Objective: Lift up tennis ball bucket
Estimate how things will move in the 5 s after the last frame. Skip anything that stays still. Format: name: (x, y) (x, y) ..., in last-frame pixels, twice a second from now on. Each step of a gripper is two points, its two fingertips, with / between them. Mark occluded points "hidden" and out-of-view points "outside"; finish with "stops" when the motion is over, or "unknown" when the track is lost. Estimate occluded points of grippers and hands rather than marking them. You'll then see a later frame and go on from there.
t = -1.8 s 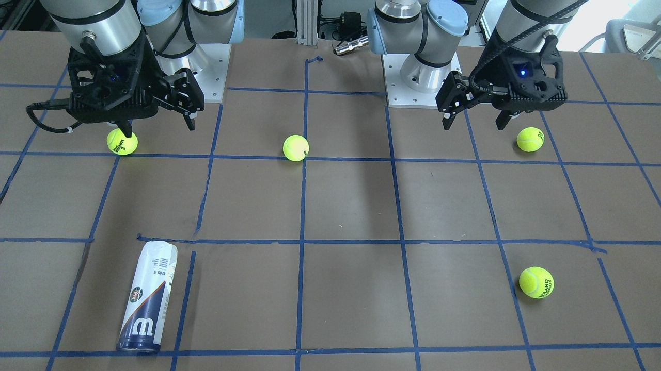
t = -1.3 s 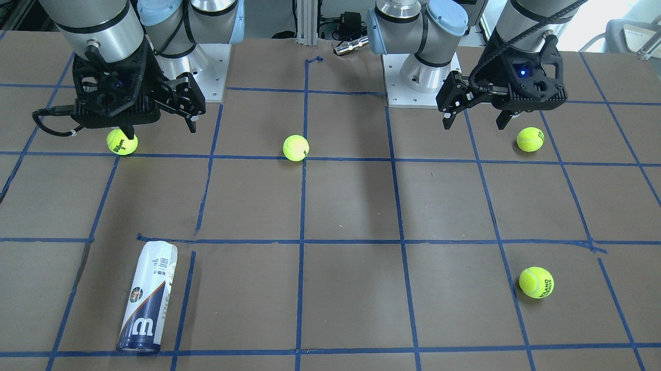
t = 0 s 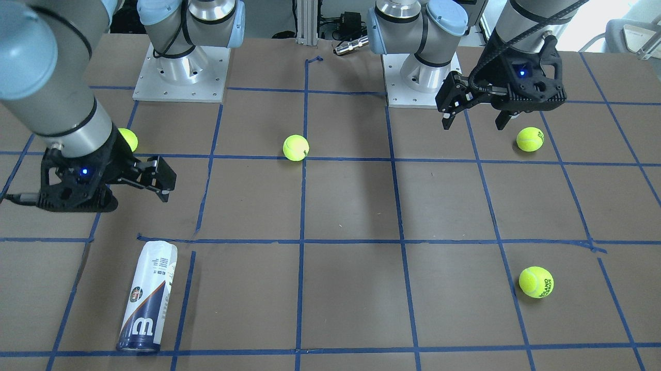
white and blue tennis ball can: (149, 296) (149, 296) (149, 296) (149, 296) (149, 296) (149, 296) (149, 296) (195, 290) (249, 283) (291, 271) (310, 251)
robot's left gripper: (495, 127)/(446, 128) (495, 127)/(446, 128) (494, 128)/(446, 129) (494, 129)/(446, 129) (494, 129)/(445, 129) (493, 129)/(445, 129) (493, 129)/(445, 129) (495, 128)/(446, 129) (499, 128)/(451, 129) (511, 129)/(463, 131) (525, 128)/(477, 131)
robot's right gripper: (165, 197)/(112, 198) (165, 257)/(118, 257) (170, 268)/(125, 268) (169, 289)/(126, 289) (172, 293)/(130, 293) (173, 293)/(132, 295) (172, 293)/(137, 296) (180, 294)/(148, 298) (241, 273)/(209, 286) (302, 243)/(279, 266) (312, 236)/(300, 263)

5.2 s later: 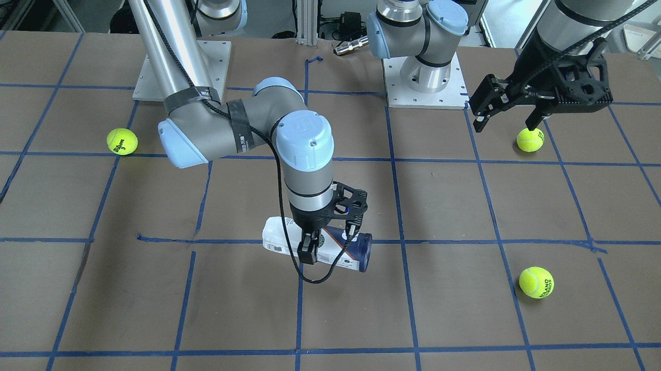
white and blue tennis ball can: (316, 244) (336, 238) (338, 235) (340, 235) (342, 234) stops
robot's left gripper: (525, 128)/(477, 130) (527, 127)/(479, 129) (526, 127)/(478, 129) (524, 127)/(476, 129) (522, 127)/(475, 129) (521, 127)/(473, 129) (520, 128)/(473, 129) (520, 128)/(473, 130) (521, 128)/(474, 130) (510, 135)/(465, 137) (481, 161)/(441, 162)
robot's right gripper: (319, 232)/(312, 259) (335, 228)/(340, 252) (333, 225)/(341, 249) (339, 222)/(344, 248) (341, 224)/(346, 249) (340, 221)/(346, 249) (340, 221)/(346, 253) (344, 222)/(351, 254) (343, 207)/(351, 241) (305, 193)/(303, 232) (247, 151)/(227, 192)

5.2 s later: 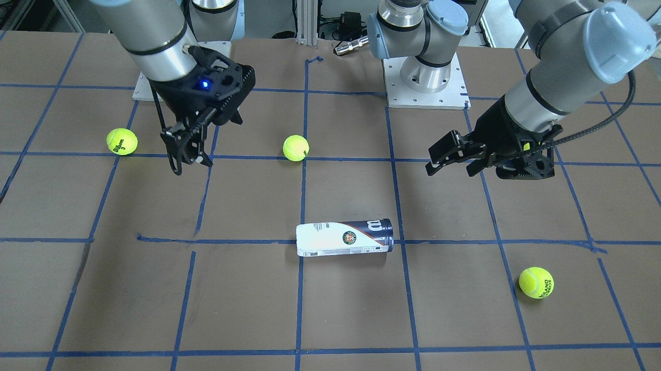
white and blue tennis ball can: (345, 238) (345, 238) (345, 238) (344, 238) (343, 239) (342, 239) (342, 255) (347, 266) (357, 271) (372, 273) (388, 274)
robot's left gripper: (468, 171)/(431, 171) (437, 196)/(405, 195) (422, 213)/(393, 214) (407, 220)/(380, 221) (394, 223)/(367, 224) (386, 222)/(360, 223) (376, 224)/(367, 225) (375, 226)/(374, 226) (386, 230)/(385, 230) (392, 229)/(391, 229) (404, 224)/(403, 225)
robot's right gripper: (238, 127)/(211, 166) (210, 91)/(164, 119) (166, 102)/(109, 118) (149, 108)/(89, 110) (146, 115)/(88, 110) (152, 117)/(95, 111) (163, 114)/(106, 110) (164, 115)/(107, 112) (162, 127)/(104, 125) stops

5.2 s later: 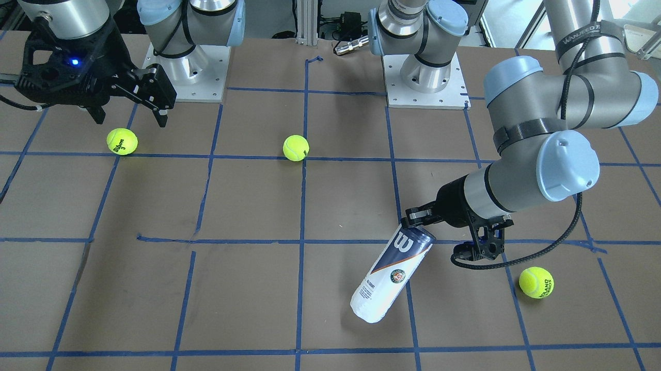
white and blue tennis ball can: (393, 274) (404, 263) (416, 251) (420, 247) (416, 250) (412, 254) (408, 260) (402, 266) (395, 271) stops
robot's left gripper: (405, 224)/(405, 224) (413, 217)/(412, 217) (427, 204)/(427, 204) (440, 195)/(439, 195) (444, 204)/(443, 204) (429, 216)/(428, 215) (421, 224)/(421, 224) (414, 237)/(413, 236) (409, 239)/(407, 237) (418, 243)/(395, 224) (421, 222)/(384, 200)

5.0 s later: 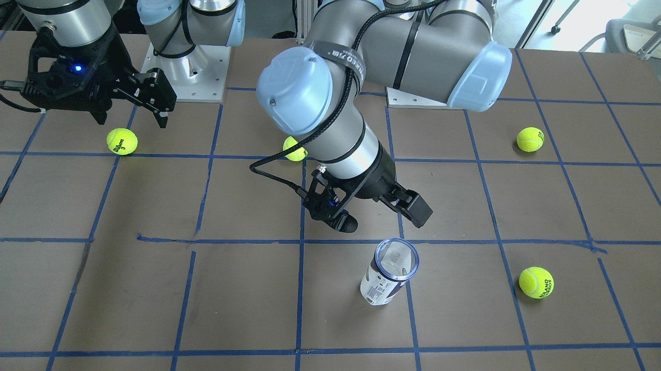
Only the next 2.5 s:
robot's left gripper: (421, 221)/(382, 199) (436, 192)/(380, 186) (472, 173)/(415, 178) (496, 165)/(445, 170) (493, 147)/(444, 150) (491, 143)/(442, 145)

